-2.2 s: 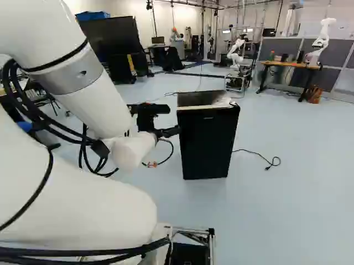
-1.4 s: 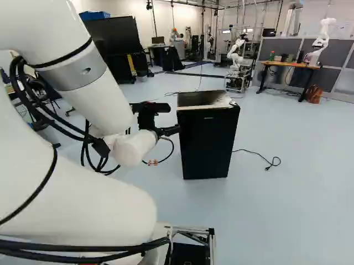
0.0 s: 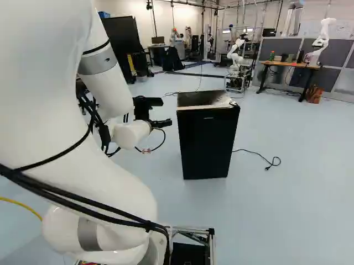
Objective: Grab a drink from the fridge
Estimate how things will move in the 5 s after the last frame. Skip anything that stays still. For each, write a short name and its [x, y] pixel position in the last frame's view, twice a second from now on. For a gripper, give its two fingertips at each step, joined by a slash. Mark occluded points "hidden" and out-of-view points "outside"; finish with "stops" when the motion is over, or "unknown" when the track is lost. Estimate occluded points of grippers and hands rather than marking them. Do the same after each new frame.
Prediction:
black gripper with orange fingertips: [171, 121]/[148, 114] [168, 123]/[145, 116] [166, 124]/[146, 116] [168, 123]/[149, 116] [169, 123]/[151, 116] [170, 123]/[154, 116] [174, 122]/[158, 116] [178, 122]/[162, 115] [179, 121]/[163, 115] [180, 121]/[164, 114] [180, 121]/[166, 113]

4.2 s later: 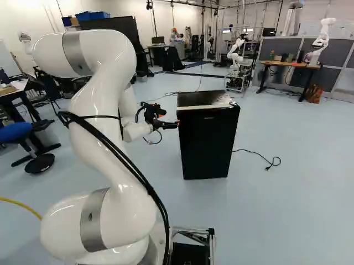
black gripper with orange fingertips: [179, 121]/[163, 115] [180, 121]/[165, 114] [181, 121]/[167, 113] [182, 122]/[169, 113] [184, 122]/[172, 113] [185, 123]/[174, 113] [186, 123]/[174, 113] [187, 123]/[176, 112] [187, 124]/[176, 113] stops

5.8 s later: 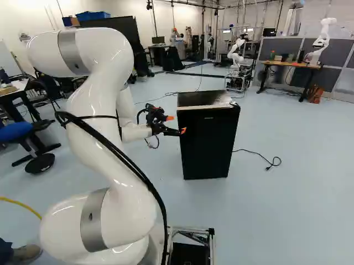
black gripper with orange fingertips: [186, 128]/[174, 118] [181, 128]/[169, 118] [178, 127]/[166, 116] [178, 125]/[166, 115] [179, 125]/[167, 114] [180, 124]/[169, 113] [181, 124]/[171, 113] [183, 125]/[173, 113] [184, 125]/[175, 113] [186, 124]/[177, 113] [188, 124]/[178, 113]

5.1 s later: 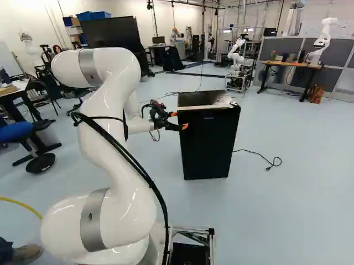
black mini fridge door: [207, 143] [209, 146] [210, 148] [211, 150] [211, 150] [212, 151] [216, 154] [221, 157] [227, 160] [232, 162] [239, 163]
black gripper with orange fingertips: [188, 124]/[179, 113] [188, 128]/[179, 118] [185, 132]/[174, 123] [185, 132]/[174, 123] [191, 135]/[180, 124] [198, 137]/[186, 126] [208, 145]/[198, 130] [218, 151]/[211, 134] [229, 157]/[223, 138] [239, 162]/[236, 142] [250, 168]/[248, 145]

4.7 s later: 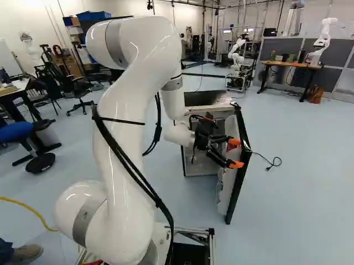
black mini fridge door: [235, 163] [242, 164] [245, 164] stops
black gripper with orange fingertips: [243, 165]/[241, 144] [254, 170]/[252, 146] [250, 170]/[248, 148] [240, 167]/[235, 146] [230, 158]/[219, 142] [215, 145]/[201, 135] [204, 137]/[188, 132] [201, 137]/[184, 133] [201, 138]/[185, 134] [205, 139]/[188, 134] [207, 140]/[191, 134]

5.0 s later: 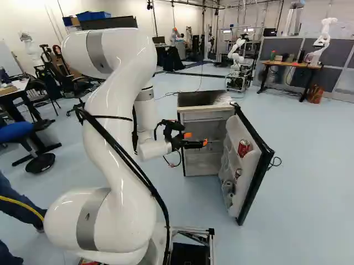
black gripper with orange fingertips: [207, 140]/[191, 134] [211, 141]/[197, 134] [216, 143]/[202, 134] [219, 146]/[208, 135] [223, 149]/[213, 137] [223, 150]/[216, 137] [223, 151]/[218, 136] [222, 152]/[219, 136] stops

